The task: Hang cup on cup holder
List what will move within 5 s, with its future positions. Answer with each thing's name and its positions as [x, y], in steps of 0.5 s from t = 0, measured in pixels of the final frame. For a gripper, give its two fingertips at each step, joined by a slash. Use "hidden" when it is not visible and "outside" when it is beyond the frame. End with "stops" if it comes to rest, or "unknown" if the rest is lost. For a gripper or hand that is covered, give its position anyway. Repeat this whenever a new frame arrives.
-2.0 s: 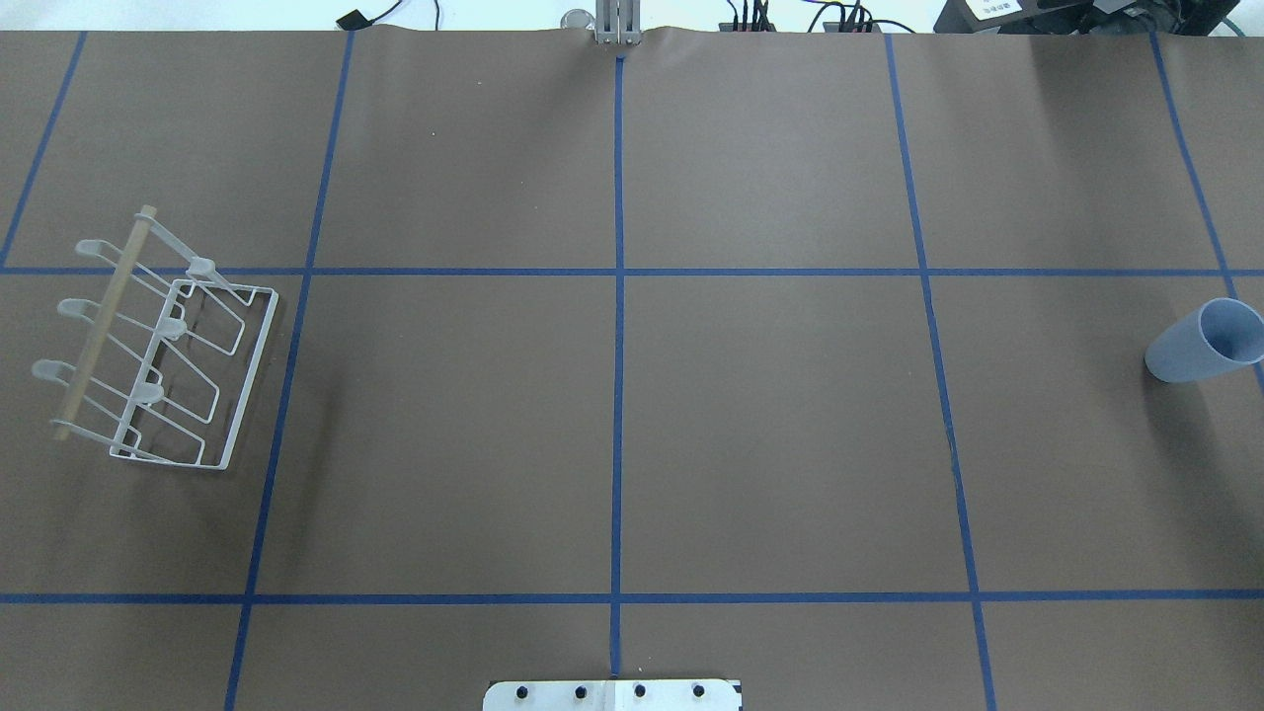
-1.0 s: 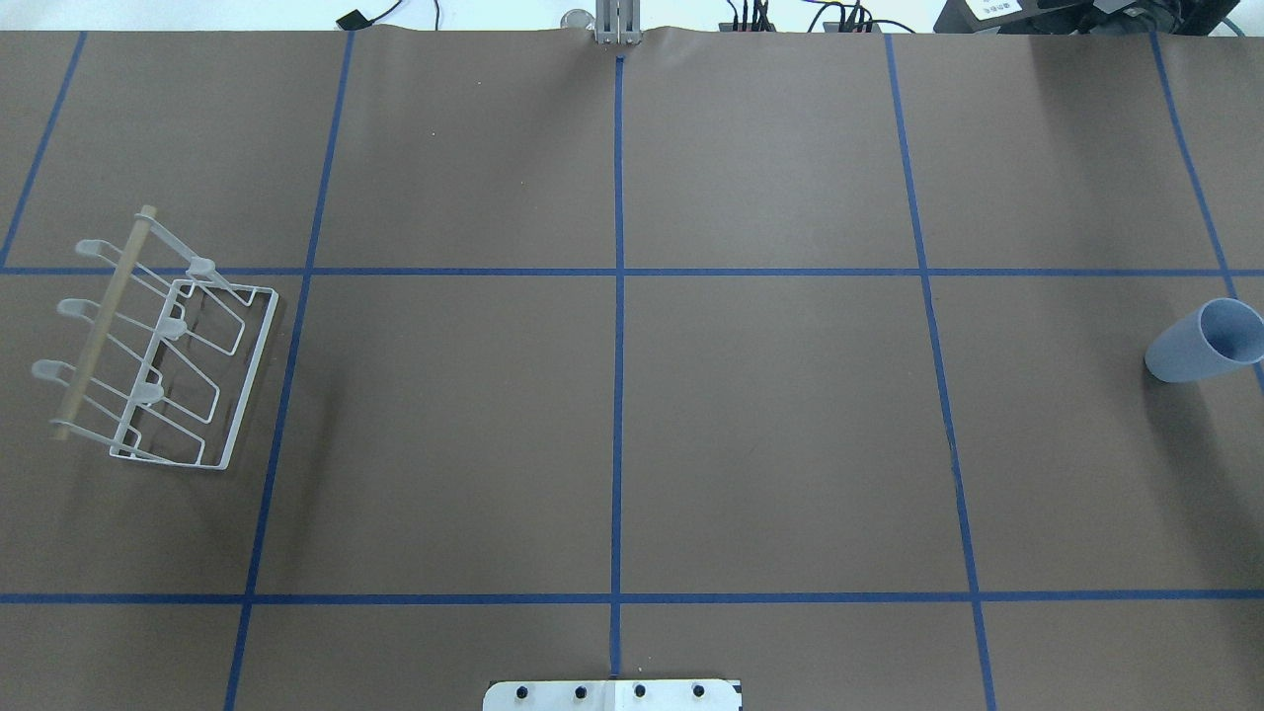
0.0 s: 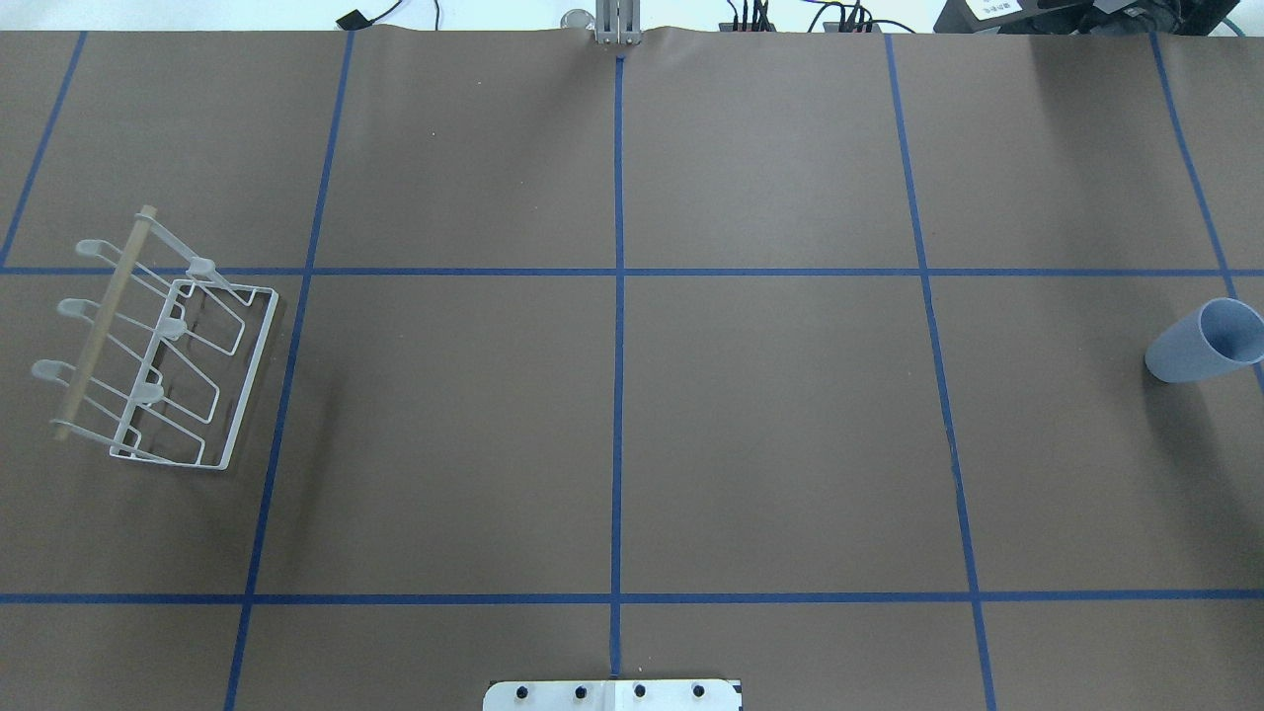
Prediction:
light blue cup: [1207, 342] [1207, 342] [1207, 342] [1207, 342] [1206, 340] [1206, 337] [1205, 334] [1192, 291] [1130, 238] [1074, 188] [1018, 150]
robot's left gripper: outside outside outside outside outside outside outside outside outside outside/[57, 189] [28, 181]/[98, 175]
robot's right gripper: outside outside [1253, 294]/outside [1240, 324]/outside [1228, 330]/outside [1227, 334]/outside [1250, 319]/[1253, 319] [1239, 286]/[1241, 286] [1173, 246]/[1175, 247] [1130, 200]/[1131, 201] [1056, 138]/[1059, 139]

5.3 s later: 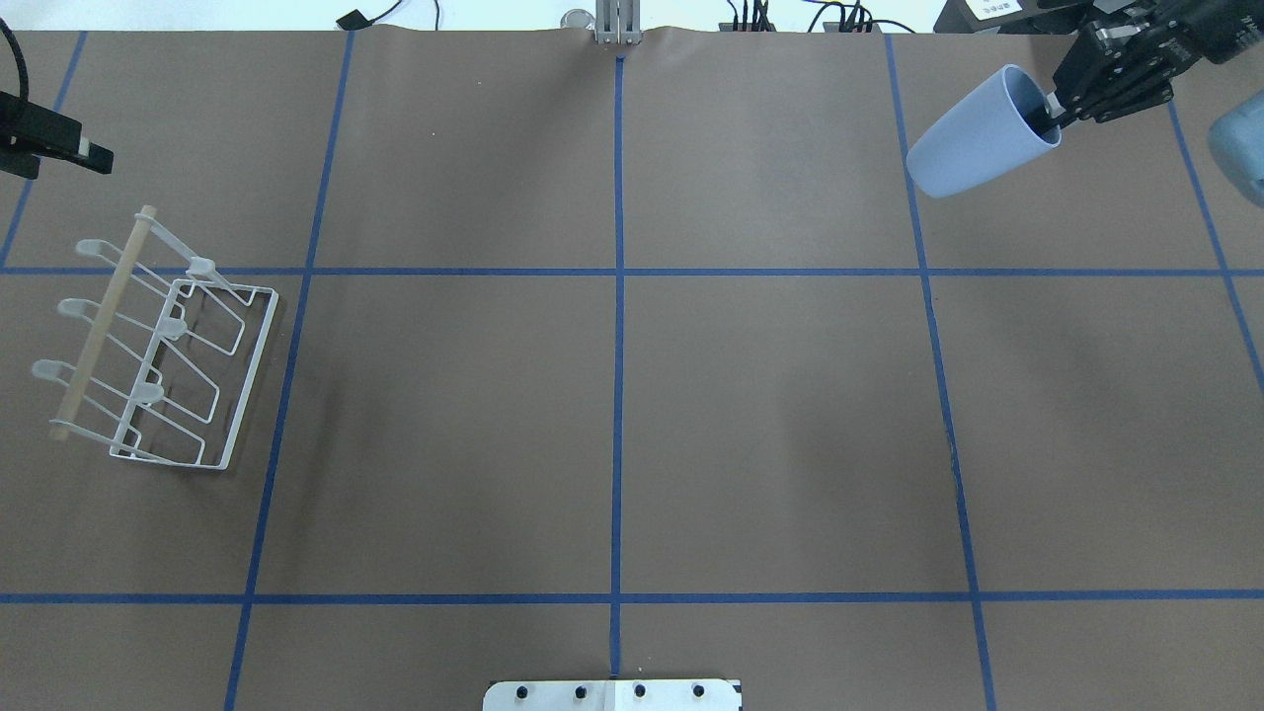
light blue cup: [984, 134] [963, 125] [943, 115] [878, 85] [816, 67] [732, 55] [668, 49] [640, 53] [633, 59] [627, 68] [624, 82]
robot's left gripper: [34, 178]/[104, 172] [43, 174]/[113, 167] [136, 177]/[205, 158] [321, 190]/[389, 155] [415, 171]/[466, 104] [510, 149]/[527, 49] [546, 138]/[544, 30] [574, 135]/[569, 25] [578, 137]/[569, 30] [582, 138]/[572, 29] [595, 134]/[588, 54]
robot's right gripper: [1027, 135]/[1029, 136] [1024, 160]/[1025, 163] [999, 163]/[999, 167] [895, 107]/[894, 112] [820, 100]/[820, 105] [744, 83]/[743, 88] [692, 81]/[692, 87] [674, 95]/[675, 100] [668, 100]/[668, 106] [661, 111]/[661, 116] [655, 114]/[656, 126]

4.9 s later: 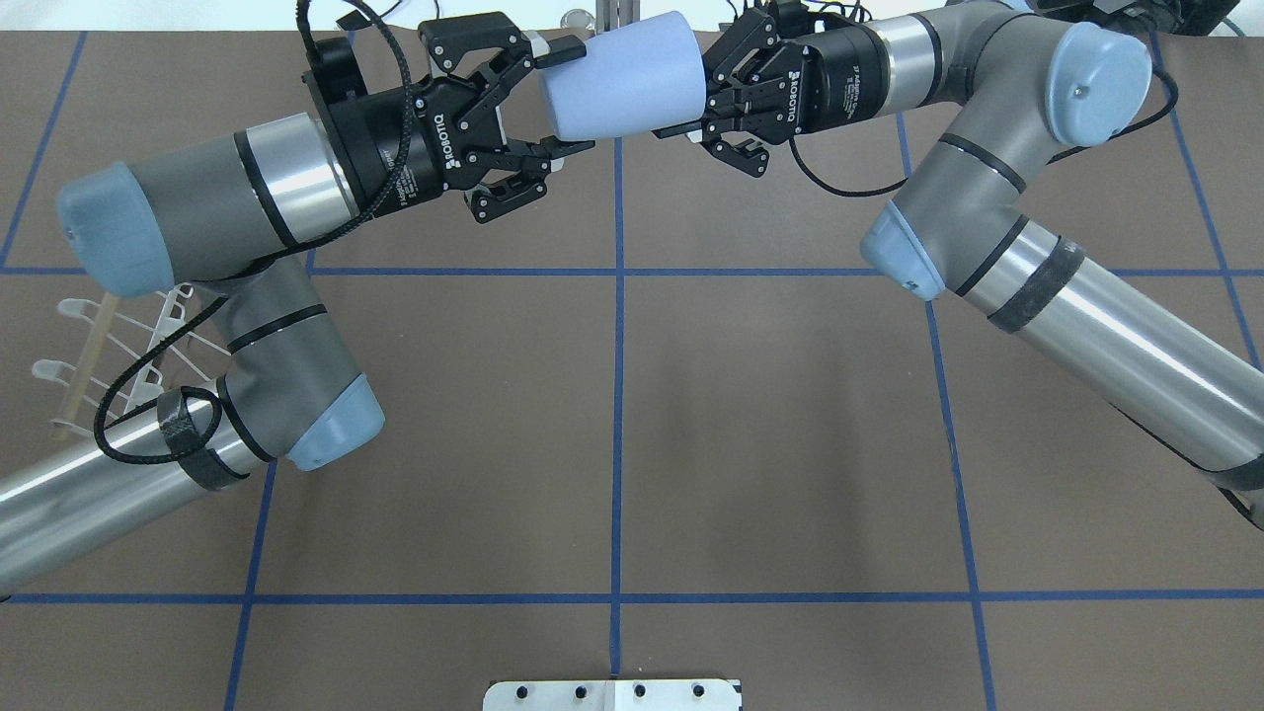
light blue cup: [624, 79] [622, 93] [560, 92] [471, 57] [423, 52] [375, 60] [279, 71] [170, 82] [114, 66] [81, 21] [76, 63]
robot's left gripper: [589, 136]/[580, 39] [593, 143]/[585, 63] [540, 149]/[526, 72] [446, 100]/[426, 23] [397, 101]/[380, 30] [355, 97]/[347, 29] [228, 106]/[238, 48] [106, 97]/[128, 41] [50, 59]/[74, 14] [3, 4]/outside [8, 54]/[67, 42]
robot's right gripper: [657, 116]/[657, 122] [665, 84]/[667, 153] [787, 46]/[789, 139] [901, 53]/[912, 125] [956, 100]/[975, 153] [1007, 136]/[1049, 173] [1078, 151]/[1141, 162] [1111, 145]/[1182, 145] [1114, 142]/[1185, 143] [1118, 145]/[1189, 145] [1127, 143]/[1200, 139]

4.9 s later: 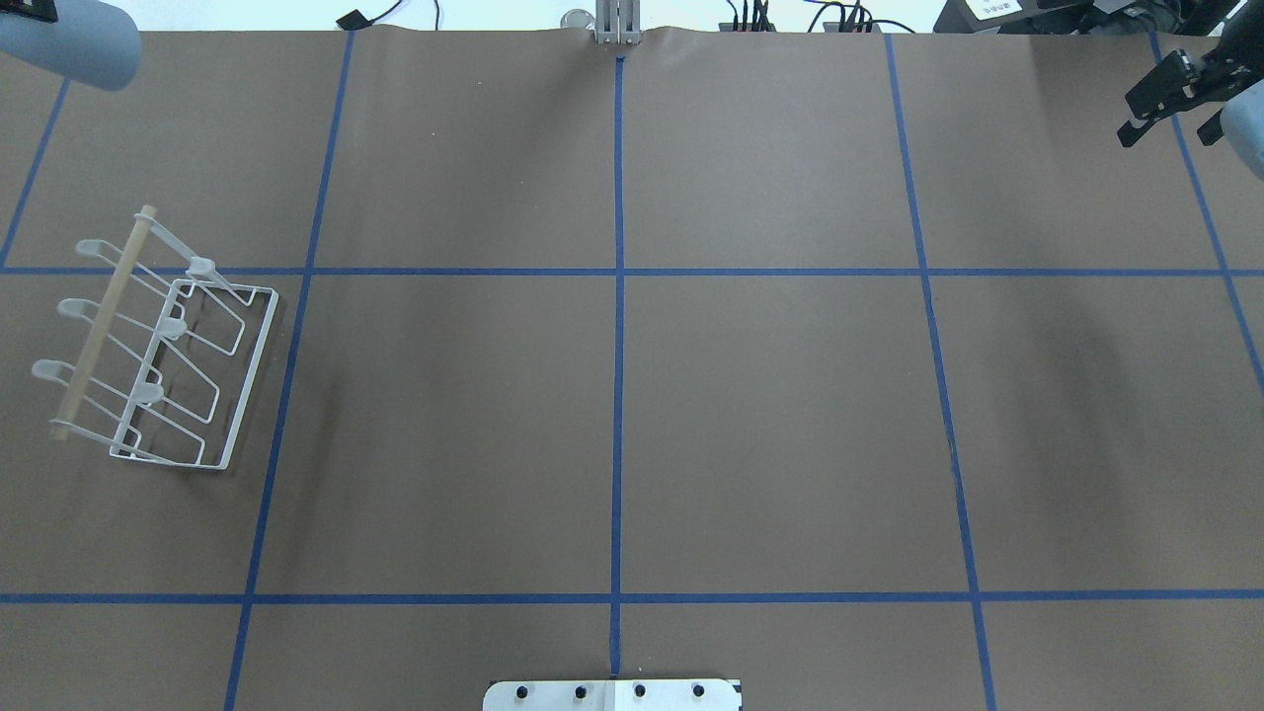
light blue cup: [63, 36] [113, 146] [128, 215] [165, 245] [174, 253] [180, 261] [196, 276] [227, 302] [228, 296] stops
robot's left gripper: outside/[50, 21] [48, 138]/[114, 127] [62, 201]/[133, 195] [102, 231]/[170, 227] [116, 237]/[184, 237] [118, 243]/[186, 245] [133, 257]/[200, 260] [142, 269]/[211, 273] [115, 264]/[204, 274] outside/[88, 253] outside
robot's right gripper: [1124, 143]/[1197, 141] [1143, 147]/[1219, 140] [1153, 158]/[1231, 152] [1154, 161]/[1232, 156] [1156, 164]/[1234, 159] [1158, 167]/[1236, 162] [1157, 167]/[1235, 163] [1160, 168]/[1239, 164] [1166, 173]/[1246, 170] [1254, 224]/outside outside

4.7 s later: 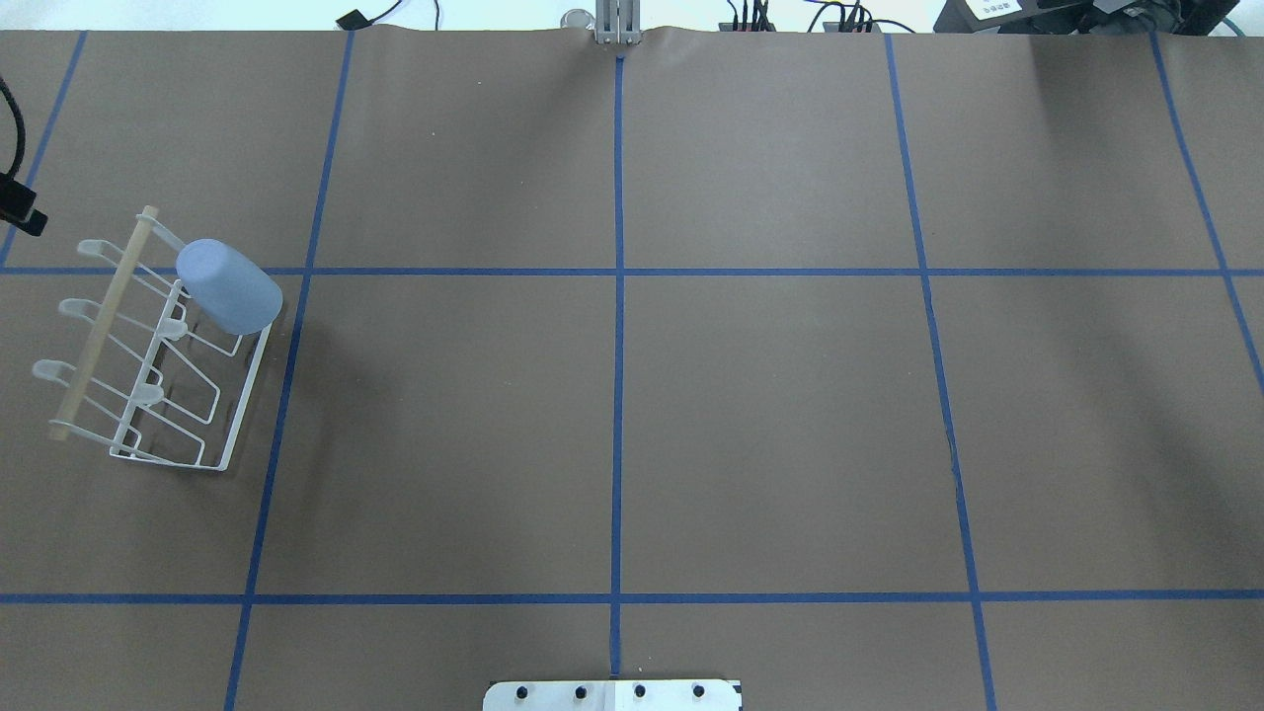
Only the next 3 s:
robot's left gripper: outside/[38, 238] outside outside outside outside outside outside

